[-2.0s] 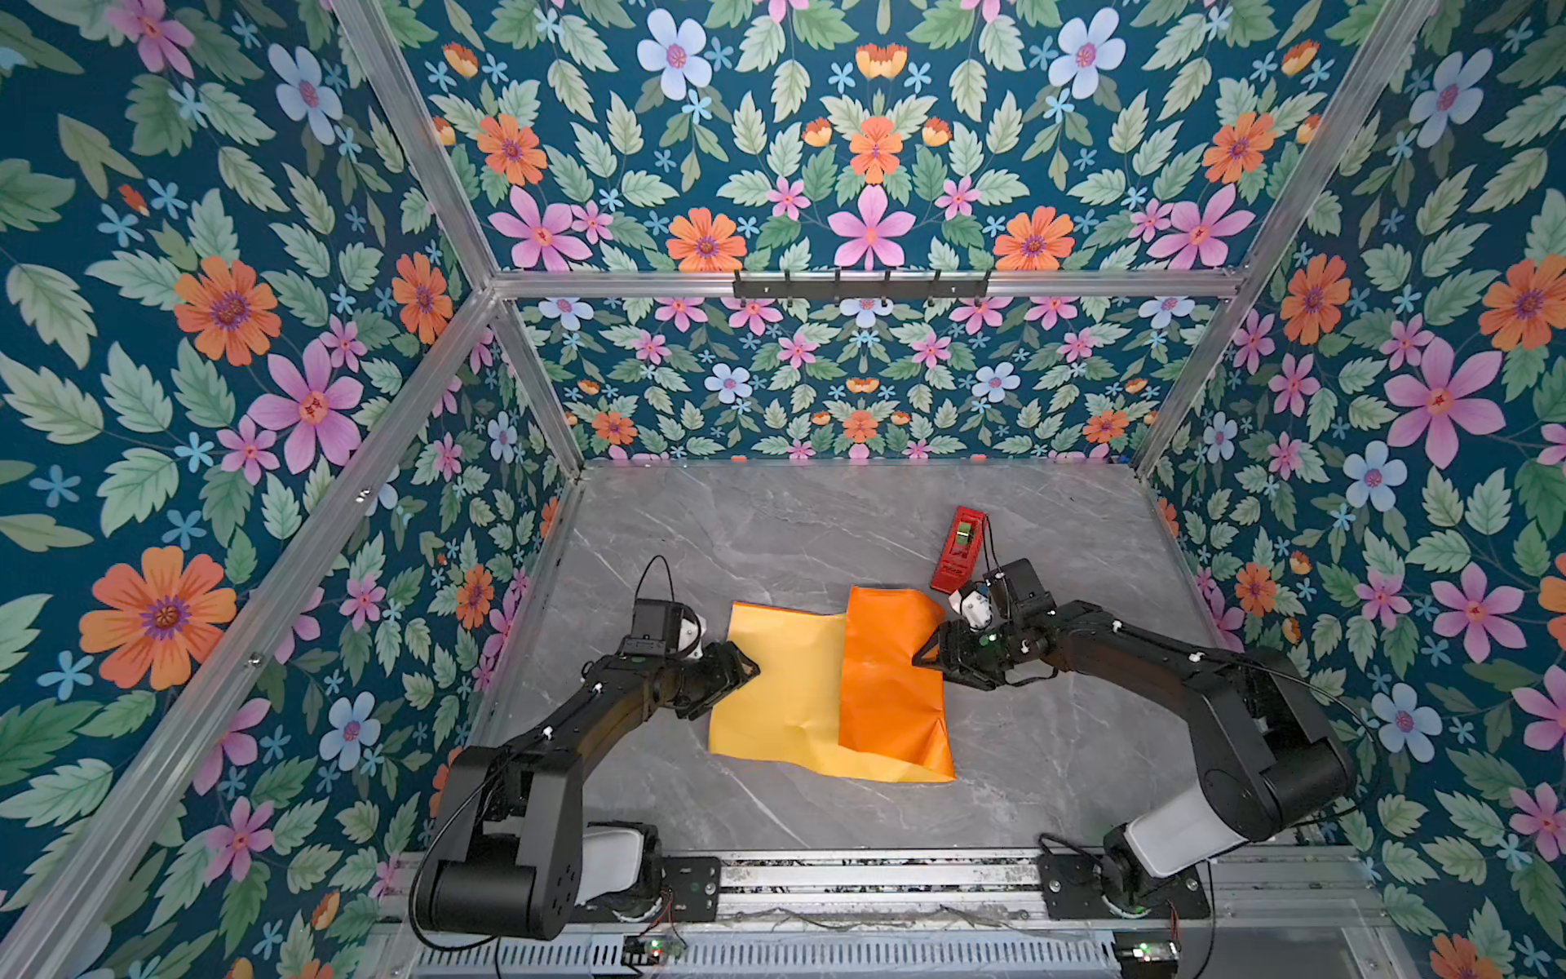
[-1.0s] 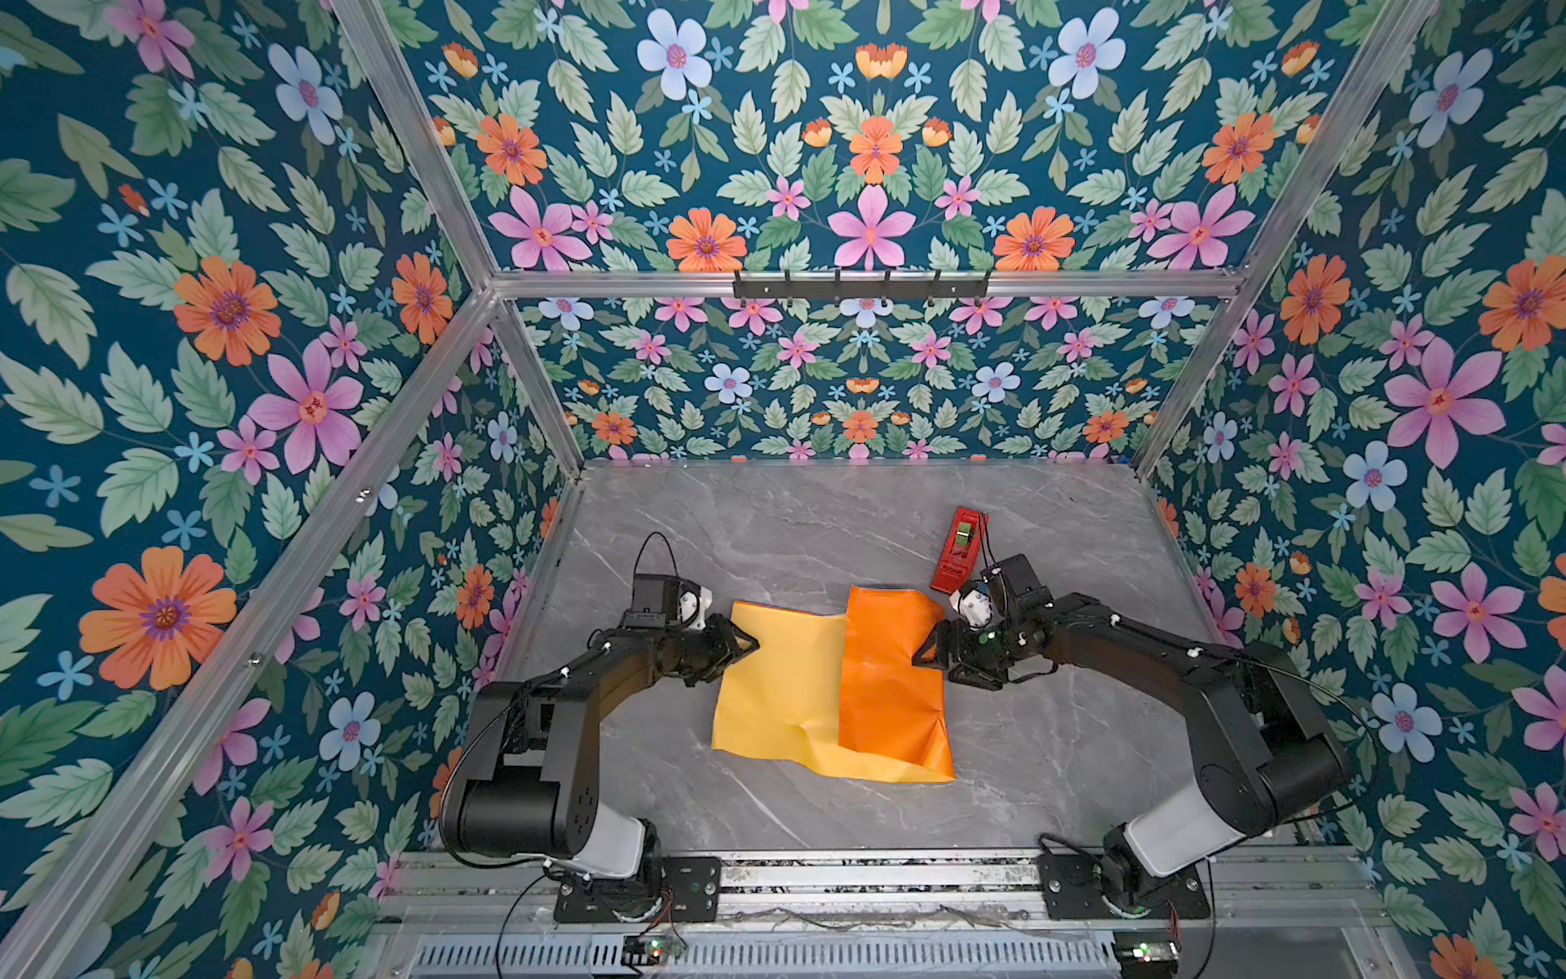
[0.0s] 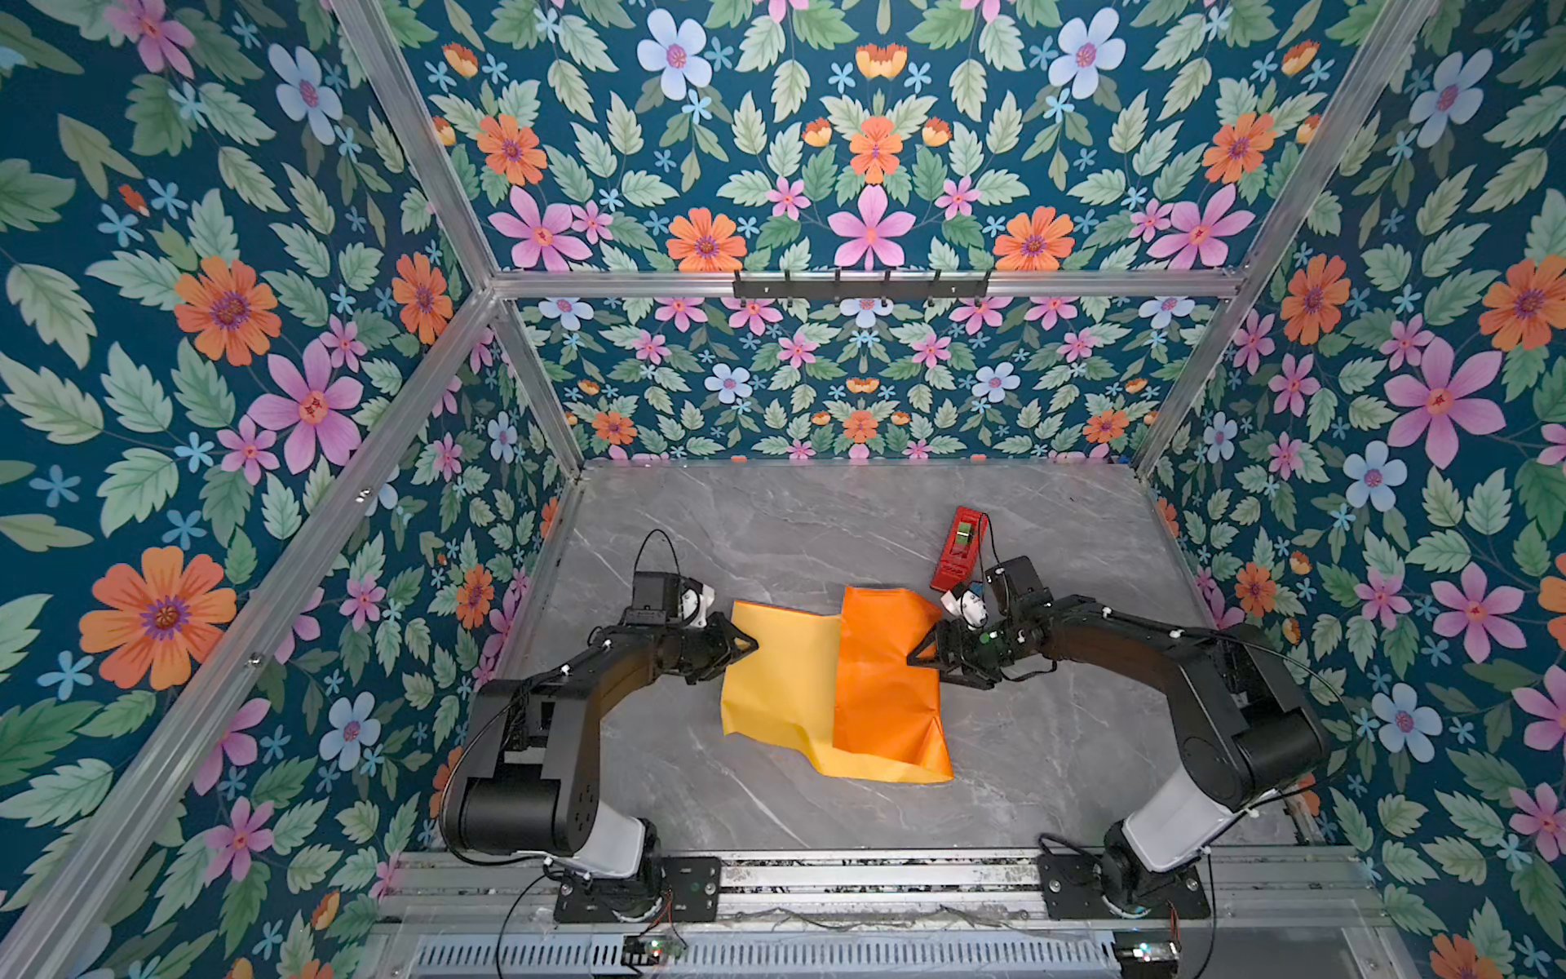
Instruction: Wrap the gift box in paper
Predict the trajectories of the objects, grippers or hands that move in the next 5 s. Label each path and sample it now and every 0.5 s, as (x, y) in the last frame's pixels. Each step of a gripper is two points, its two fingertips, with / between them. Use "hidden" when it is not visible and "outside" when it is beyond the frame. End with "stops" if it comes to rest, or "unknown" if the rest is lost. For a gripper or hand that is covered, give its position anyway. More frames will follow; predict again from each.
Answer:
orange wrapping paper: (837, 683) (837, 680) (841, 679) (849, 678) (860, 679) (868, 683) (873, 683) (874, 683) (870, 684) (877, 689) (881, 693)
robot's left gripper: (749, 650)/(757, 643) (751, 640)/(752, 639) (763, 629)/(764, 629) (777, 621)/(778, 621) (814, 613)/(814, 613) (851, 621)/(852, 621) (851, 619)/(852, 619) (856, 625)/(857, 625) (849, 626)/(850, 626) (856, 627)/(856, 627) (890, 651)/(891, 652)

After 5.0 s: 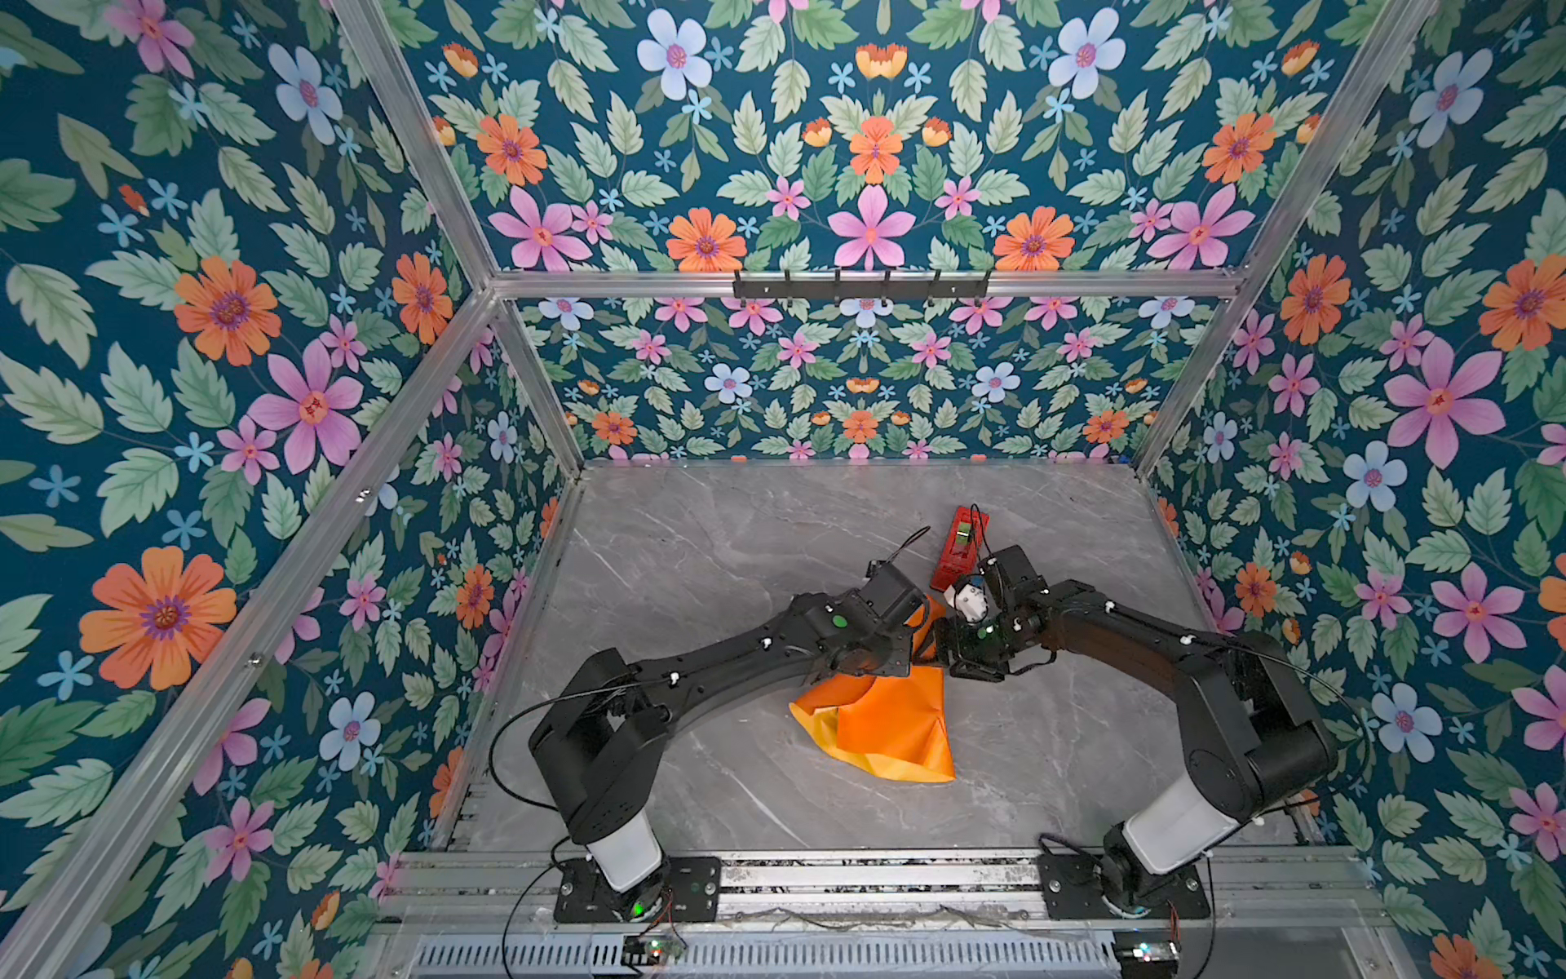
robot's left gripper: (890, 651)/(891, 652) (902, 654)/(903, 654) (907, 645)/(908, 645) (900, 645)/(901, 645) (902, 646)/(902, 646) (908, 638)/(909, 638) (907, 637)/(908, 636) (904, 624)/(905, 624) (907, 631)/(908, 631) stops

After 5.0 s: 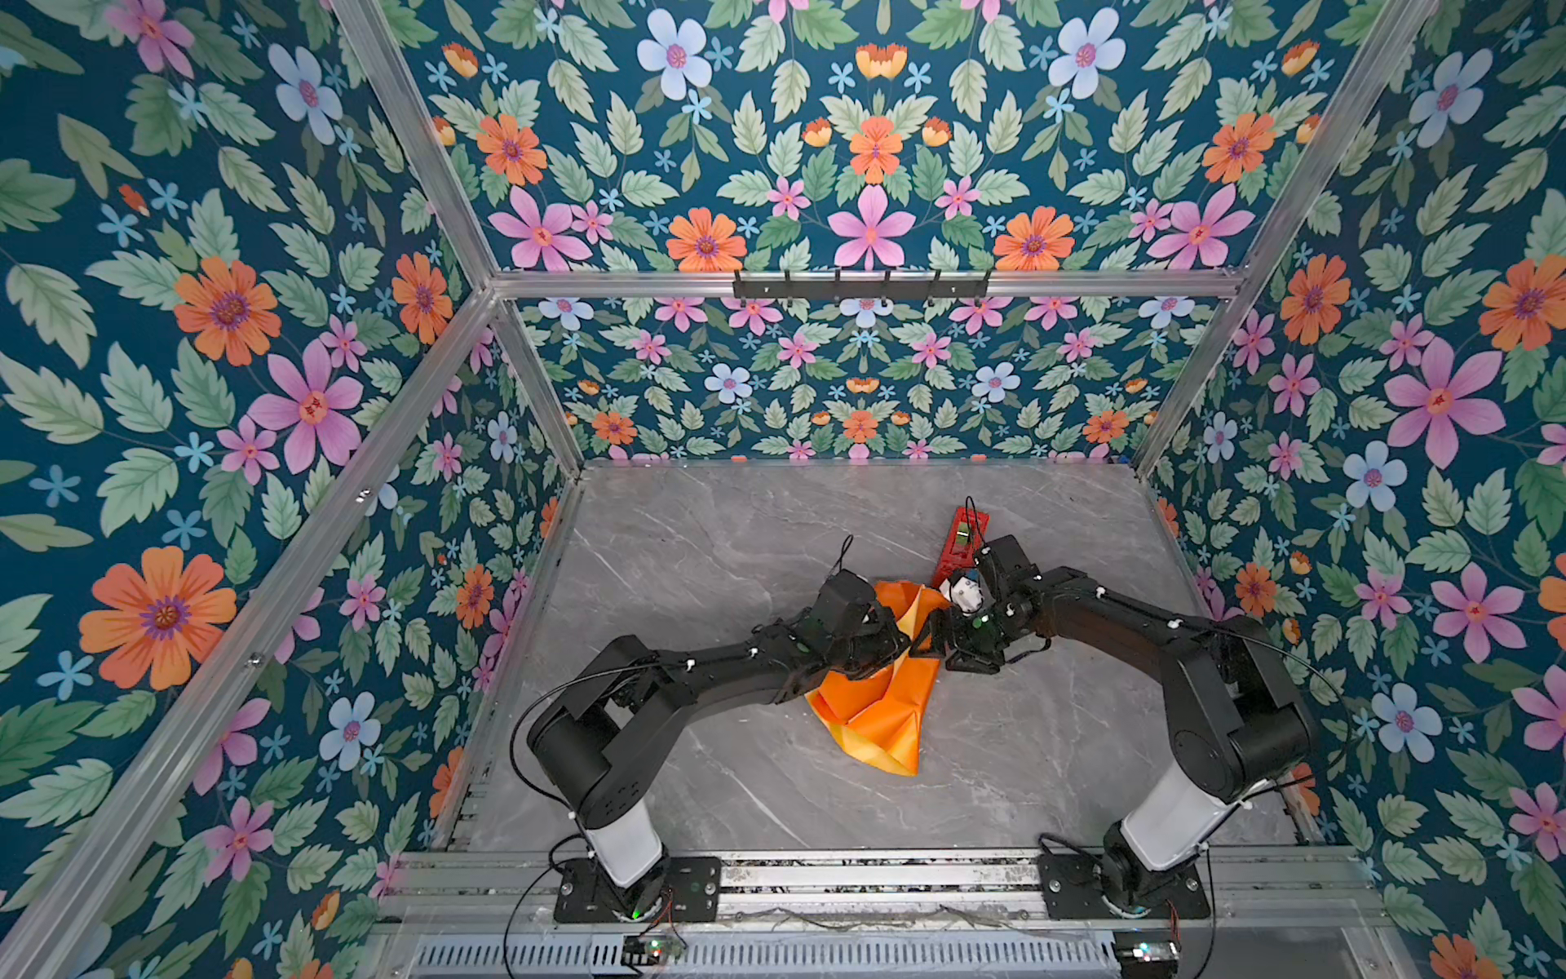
orange wrapping paper: (878, 676) (876, 669) (869, 658) (874, 651) (876, 646) (876, 646) (878, 641) stops
robot's left gripper: (909, 640)/(910, 639) (900, 640)/(901, 639) (893, 623)/(894, 622) (895, 615)/(896, 614) (891, 619)/(891, 619) (891, 619)/(892, 618) (903, 593)/(904, 592) (905, 593)/(906, 593) (904, 602)/(913, 594) stops
robot's right gripper: (913, 653)/(947, 666) (904, 642)/(934, 652) (891, 630)/(920, 640) (893, 621)/(921, 630) (893, 600)/(919, 614) (907, 613)/(935, 627) (906, 617)/(931, 630) (906, 614)/(931, 627) (907, 612)/(932, 624) (937, 594)/(963, 611) (921, 572)/(946, 594)

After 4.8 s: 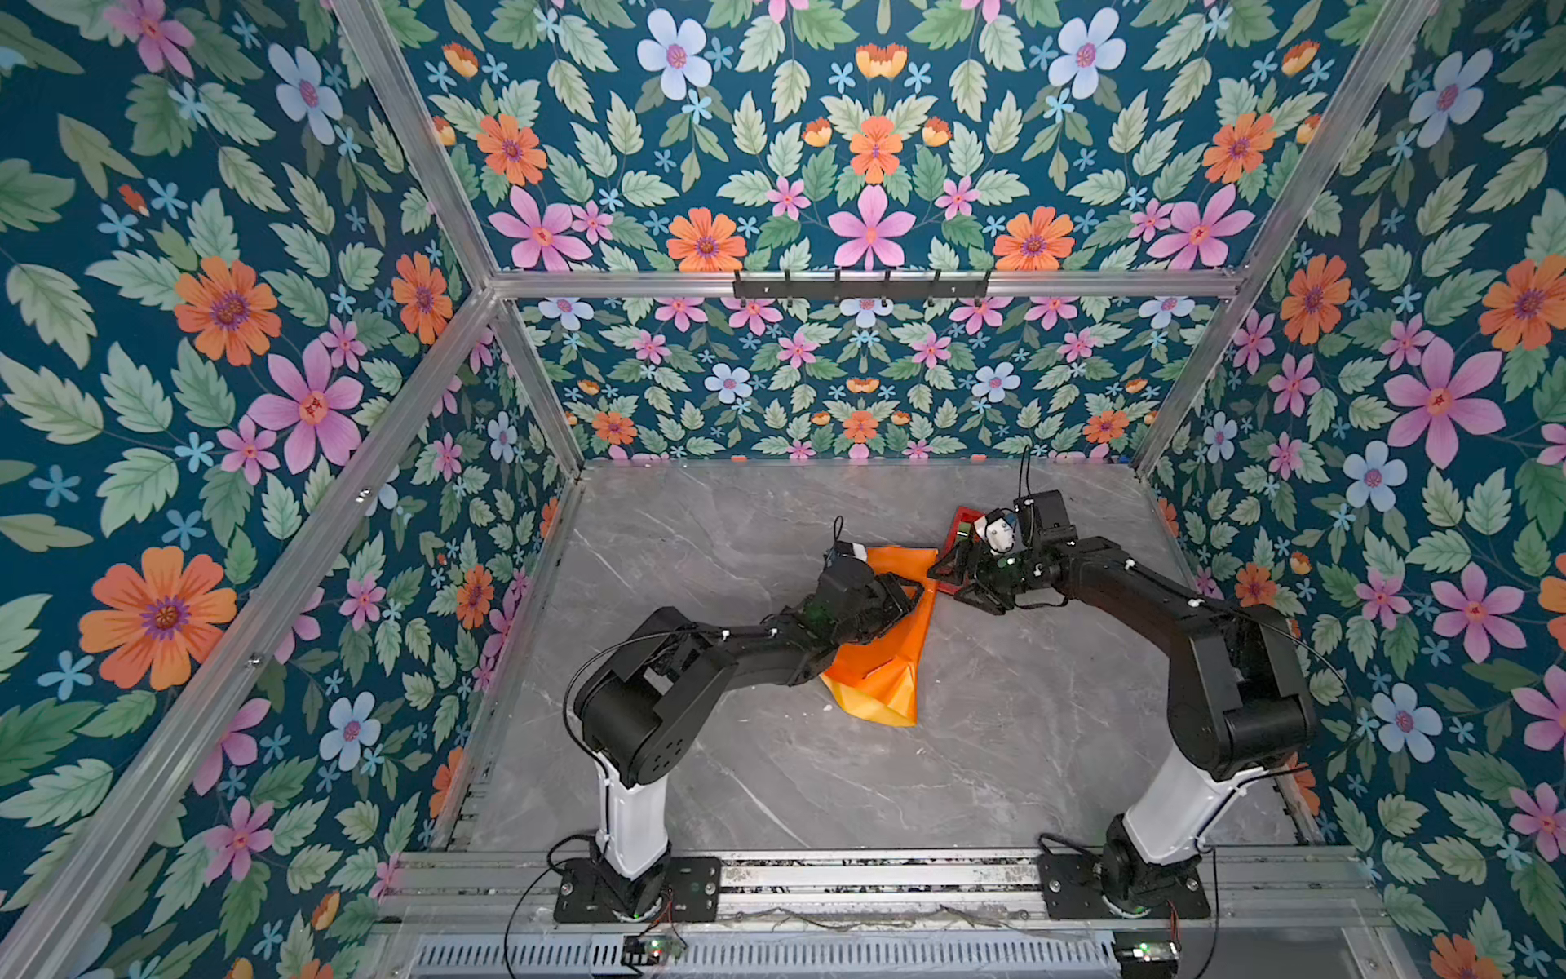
orange wrapping paper: (878, 634) (881, 634) (876, 636) (880, 642) (879, 644) (878, 663) stops
robot's left gripper: (904, 604)/(921, 589) (908, 600)/(928, 586) (821, 571)/(856, 558) (841, 614)/(877, 608) (839, 625)/(875, 619) (836, 653)/(874, 645) (829, 665)/(869, 654) (829, 662)/(870, 652) (822, 644)/(865, 633) (825, 685)/(864, 682) (864, 706)/(902, 718)
robot's right gripper: (930, 572)/(954, 594) (917, 594)/(939, 611) (917, 595)/(936, 609) (917, 591)/(937, 605) (910, 605)/(935, 621) (896, 628)/(916, 638) (894, 636)/(919, 647) (900, 647)/(923, 656) (902, 639)/(921, 646) stops

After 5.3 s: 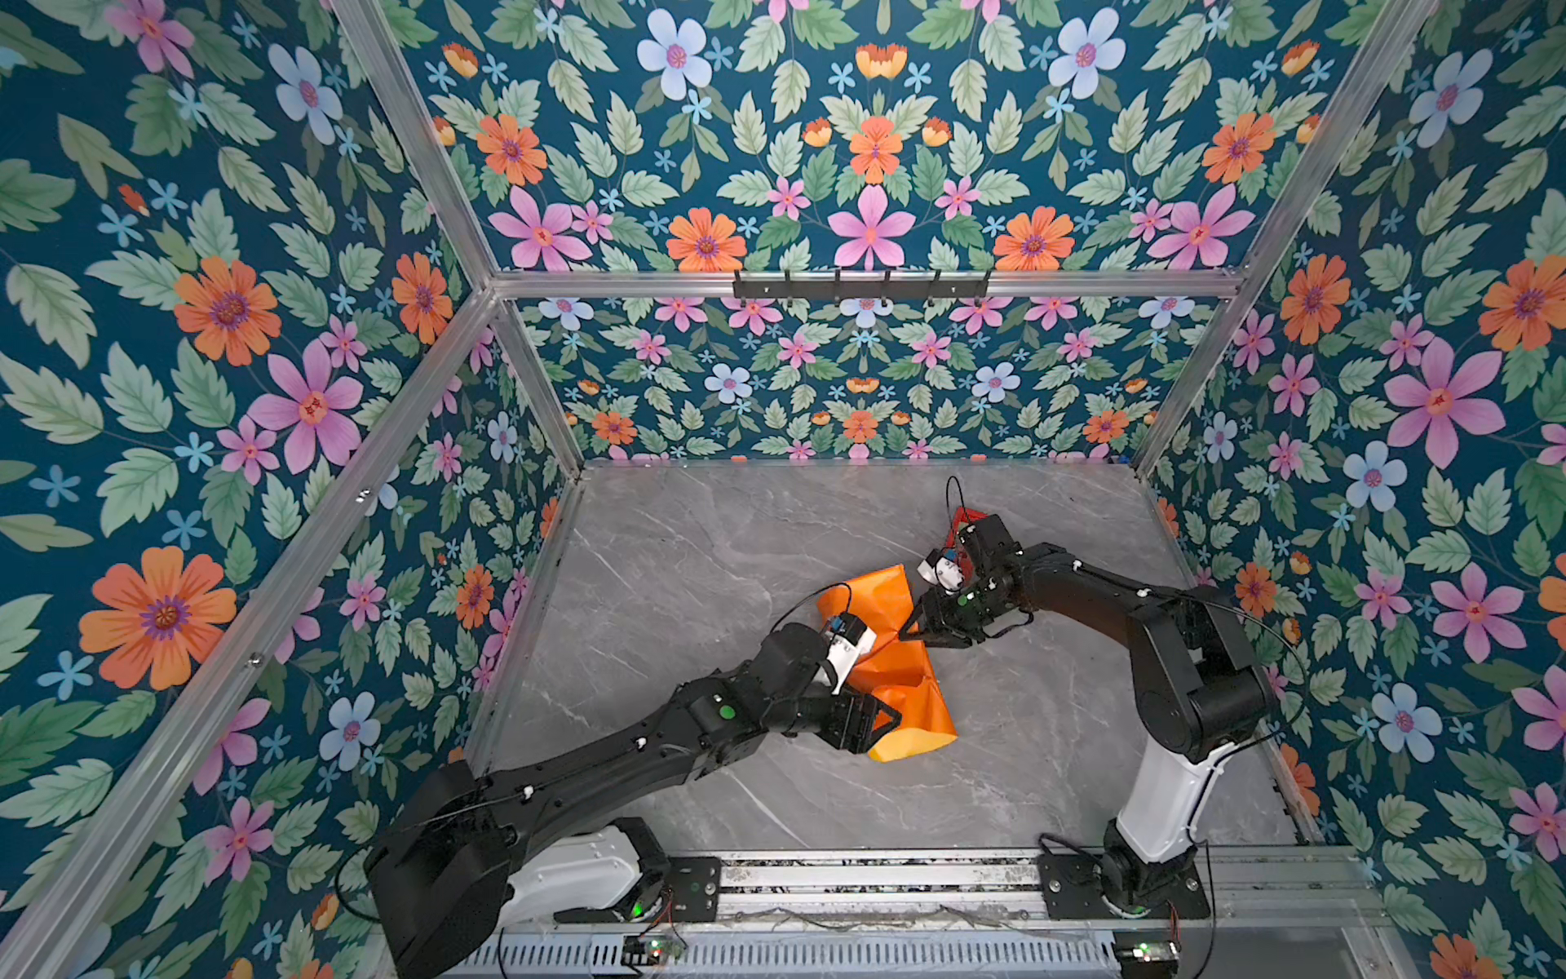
robot's left gripper: (864, 697)/(900, 718) (856, 669)/(894, 684) (866, 655)/(904, 667) stops

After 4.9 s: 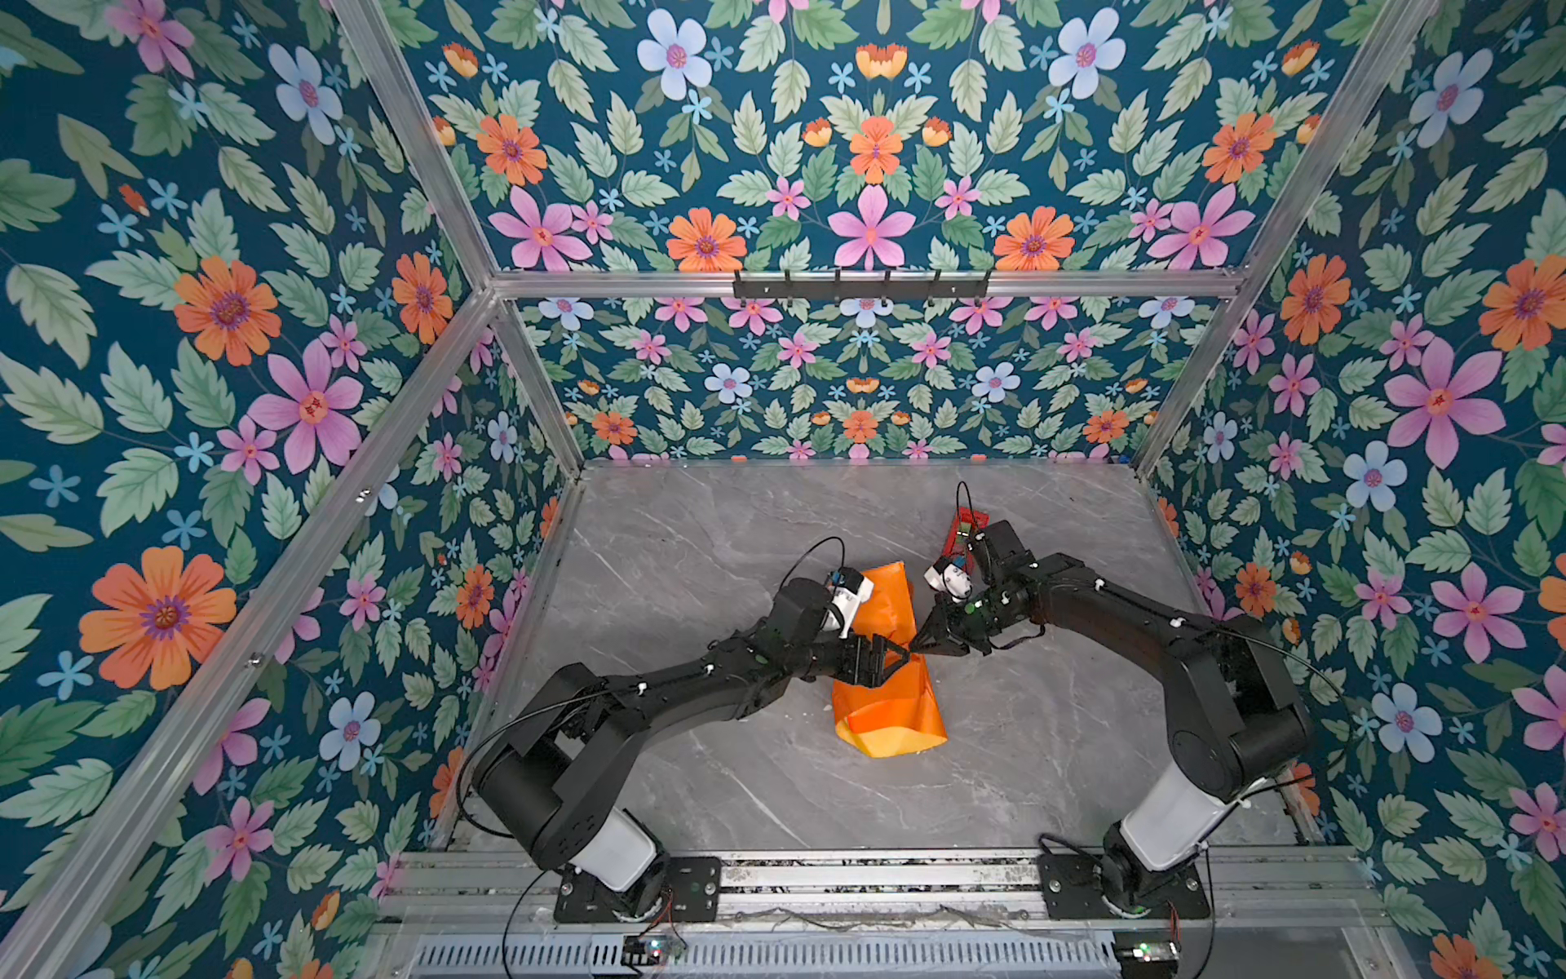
robot's left gripper: (871, 647)/(908, 657) (871, 645)/(909, 655) (872, 644)/(909, 653) (871, 641)/(909, 650) (822, 642)/(863, 645) (843, 695)/(877, 697) (853, 709)/(882, 718) (848, 673)/(882, 683) (864, 698)/(894, 709) (831, 651)/(867, 658) (781, 635)/(824, 625)

